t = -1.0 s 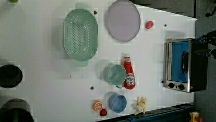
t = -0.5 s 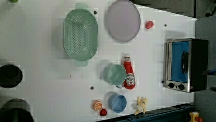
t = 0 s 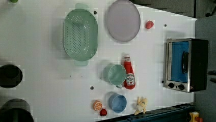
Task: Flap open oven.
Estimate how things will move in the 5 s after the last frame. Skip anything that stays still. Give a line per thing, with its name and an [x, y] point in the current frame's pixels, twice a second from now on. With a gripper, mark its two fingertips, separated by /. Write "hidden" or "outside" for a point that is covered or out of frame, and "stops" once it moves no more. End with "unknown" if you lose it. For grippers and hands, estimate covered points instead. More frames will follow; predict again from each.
blue toaster oven door: [179, 62] [179, 62] [179, 62] [179, 62] [179, 62] [179, 62] [179, 62] [176, 62] [172, 62] [168, 62] [161, 61]
robot gripper: [208, 73]/[209, 74] [197, 75]/[198, 77] [198, 67]/[199, 69] [195, 65]/[195, 67] [193, 65]/[193, 67] [189, 63]/[189, 65] [187, 62]/[187, 64] [181, 62]/[181, 63] [174, 61]/[174, 63] [166, 61]/[166, 63] [156, 61]/[156, 63]

